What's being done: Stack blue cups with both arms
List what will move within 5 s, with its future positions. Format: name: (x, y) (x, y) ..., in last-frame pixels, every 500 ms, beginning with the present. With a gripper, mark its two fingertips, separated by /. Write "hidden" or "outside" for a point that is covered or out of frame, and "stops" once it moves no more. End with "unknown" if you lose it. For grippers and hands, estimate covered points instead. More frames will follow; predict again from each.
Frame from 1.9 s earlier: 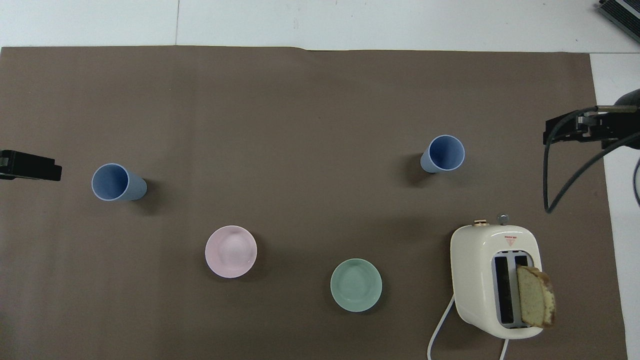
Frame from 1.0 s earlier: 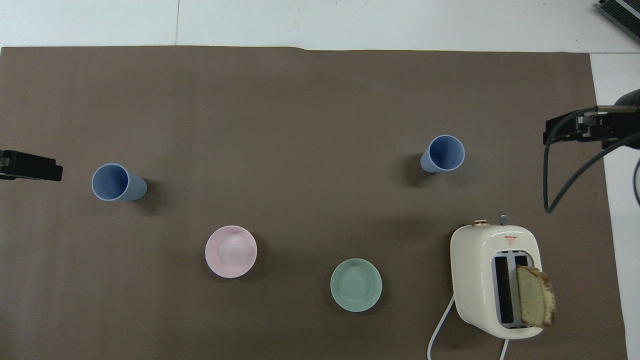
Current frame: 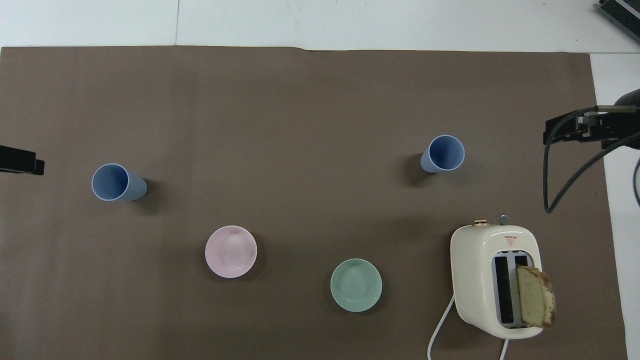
blue cup: (118, 183) (118, 183) (118, 183) (118, 183) (118, 183) (118, 183) (118, 183) (118, 183) (118, 183) (118, 182) (122, 161)
robot's left gripper: (36, 166)/outside (46, 160)/outside (42, 165)/outside (45, 172)/outside (48, 174)/(0, 177) (55, 177)/(9, 180) (79, 179)/(37, 183) (98, 181)/(60, 188) (105, 187)/(81, 193) (100, 187)/(98, 188) (91, 163)/(89, 164)

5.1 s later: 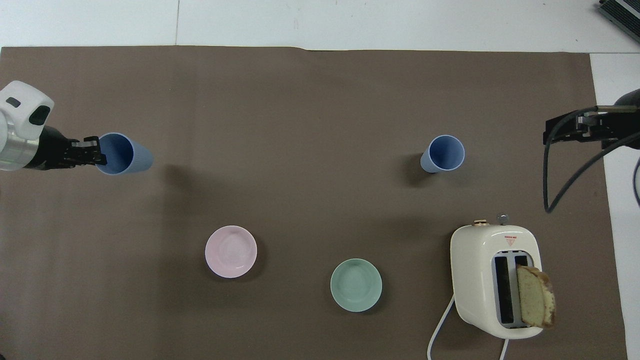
blue cup: (123, 154) (200, 155) (261, 163) (289, 170) (295, 174) (293, 172) stops
robot's left gripper: (104, 158)/(102, 159) (185, 163)/(183, 163) (253, 169)/(251, 170) (275, 175)/(273, 176) (280, 178)/(279, 179) (281, 176)/(276, 178) (285, 171)/(259, 180) (256, 152)/(215, 168) (203, 150)/(157, 164) (140, 154)/(89, 161) (85, 163)/(31, 162)
robot's right gripper: (602, 143)/(547, 139) (602, 143)/(547, 139) (602, 143)/(547, 139) (602, 143)/(547, 139) (601, 143)/(546, 139) (601, 143)/(546, 139) (576, 141)/(526, 137) (509, 141)/(468, 140) (494, 152)/(456, 154) (480, 150)/(445, 153) (466, 153)/(448, 156)

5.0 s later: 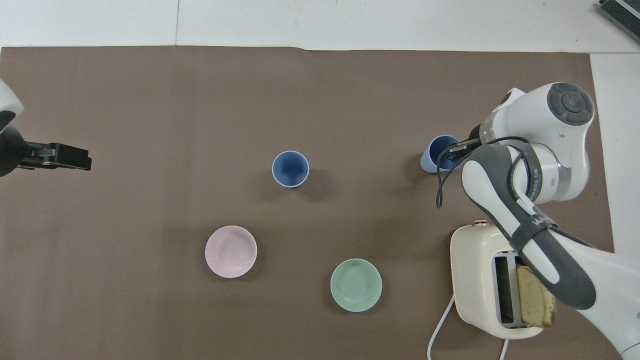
blue cup: (442, 154) (447, 149) (415, 127) (346, 141) (306, 149) (293, 156) (293, 163) (294, 163) (297, 161) (293, 165) (290, 167)
robot's left gripper: (85, 163)/(32, 162) (61, 165)/(2, 164) (64, 166)/(5, 165) (63, 166)/(4, 165) (64, 169)/(4, 167) (66, 170)/(8, 168) stops
robot's right gripper: (467, 153)/(448, 156) (458, 149)/(456, 149) (427, 132)/(426, 132) (357, 146)/(355, 146) (324, 152)/(323, 152) (308, 158)/(306, 158) (311, 166)/(309, 166) (312, 167)/(310, 167) (314, 164)/(313, 165) (315, 163)/(309, 164) (330, 161)/(295, 163)

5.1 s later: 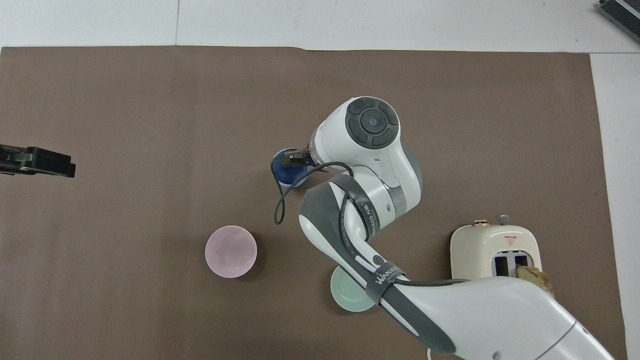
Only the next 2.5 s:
robot's right gripper: (331, 160)/(293, 163) (354, 152)/(313, 154) (462, 137)/(417, 137) (530, 135)/(482, 135) (568, 136)/(515, 134) (576, 137)/(522, 134)

